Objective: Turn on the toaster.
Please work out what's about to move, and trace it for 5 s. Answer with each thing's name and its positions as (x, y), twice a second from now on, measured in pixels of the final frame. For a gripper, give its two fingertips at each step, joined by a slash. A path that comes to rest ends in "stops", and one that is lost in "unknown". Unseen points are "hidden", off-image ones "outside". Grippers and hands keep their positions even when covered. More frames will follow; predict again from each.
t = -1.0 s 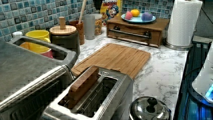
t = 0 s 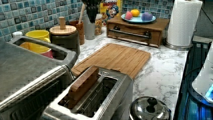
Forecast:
brown wooden toast slice: (83, 88) (83, 88) (83, 88) (83, 88) (83, 88) (83, 88) (83, 88) (83, 93) (83, 94) (82, 97) (81, 99)
black robot gripper: (92, 23)/(93, 22) (108, 49)/(109, 48) (126, 62)/(127, 60) (117, 54)/(118, 53) (113, 53)/(113, 52) (116, 62)/(116, 61) (119, 69)/(120, 68) (118, 75)/(119, 74) (116, 77)/(117, 76) (115, 80)/(116, 79) (114, 83)/(115, 82)

